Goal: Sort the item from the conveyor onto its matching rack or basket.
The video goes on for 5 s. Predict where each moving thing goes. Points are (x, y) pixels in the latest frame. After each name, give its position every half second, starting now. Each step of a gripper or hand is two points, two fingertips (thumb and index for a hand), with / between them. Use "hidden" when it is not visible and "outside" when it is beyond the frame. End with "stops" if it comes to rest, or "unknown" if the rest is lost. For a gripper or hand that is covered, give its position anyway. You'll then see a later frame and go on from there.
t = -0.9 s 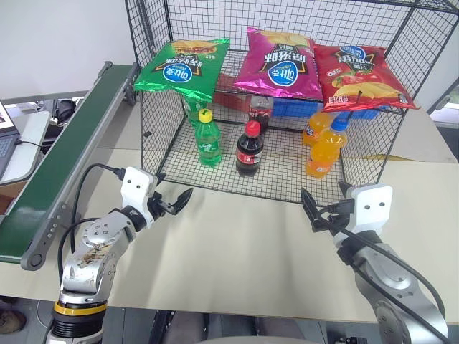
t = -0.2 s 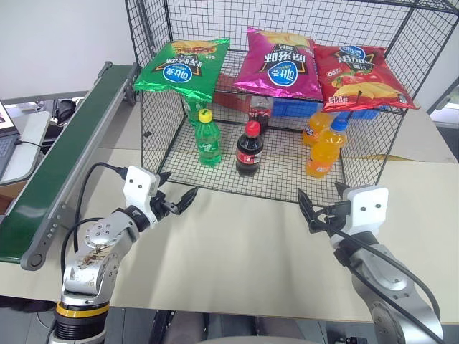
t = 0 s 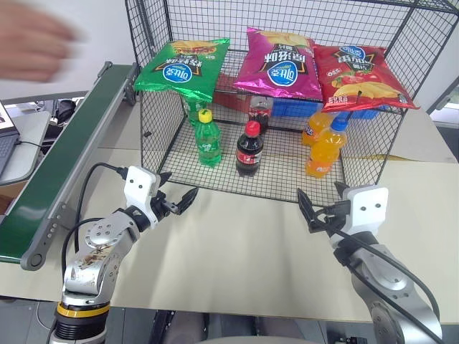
pink chip bag: (279, 64) (280, 44) (39, 3) (115, 69) (96, 93) (81, 117) (65, 142) (50, 165) (46, 172) (62, 127) (143, 101)
left gripper: (172, 172)/(199, 187) (174, 174)/(200, 188) (164, 173)/(191, 188) (157, 173)/(184, 187) (103, 158)/(132, 163) (53, 159)/(70, 173) (26, 169)/(31, 196) (22, 170)/(23, 195) (24, 175)/(23, 185) (45, 123)/(43, 130) (124, 88)/(123, 94)
right gripper: (298, 188)/(335, 181) (297, 186)/(334, 179) (295, 184)/(331, 177) (290, 184)/(326, 175) (263, 173)/(291, 152) (232, 162)/(251, 128) (212, 155)/(225, 113) (212, 157)/(225, 113) (214, 155)/(228, 113) (224, 156)/(237, 117) (258, 129)/(277, 93)
human hand: (70, 42)/(79, 34) (278, 34)/(288, 54) outside (98, 77)/(107, 85) outside outside outside outside outside outside outside

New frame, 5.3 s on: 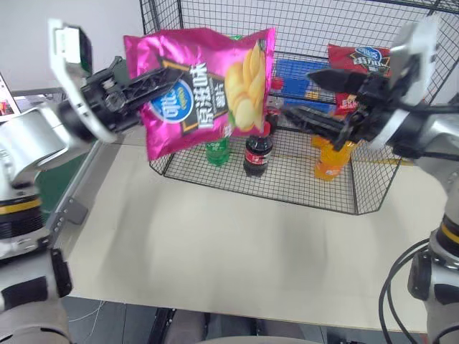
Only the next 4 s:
pink chip bag: (201, 90) (229, 70) (254, 65) (271, 63) (267, 63) (263, 63) (273, 67) (268, 69) (257, 68)
left gripper: (181, 71)/(179, 77) (211, 49)/(208, 58) (230, 41)/(228, 52) (252, 31)/(247, 64) (223, 59)/(231, 86) (194, 87)/(214, 107) (194, 73)/(213, 99) (200, 74)/(217, 101) (203, 77)/(219, 105)
right gripper: (282, 109)/(306, 75) (287, 100)/(320, 66) (283, 104)/(319, 70) (280, 106)/(319, 72) (267, 104)/(292, 75) (253, 102)/(264, 78) (280, 107)/(282, 97) (288, 106)/(288, 100) (283, 100)/(283, 93)

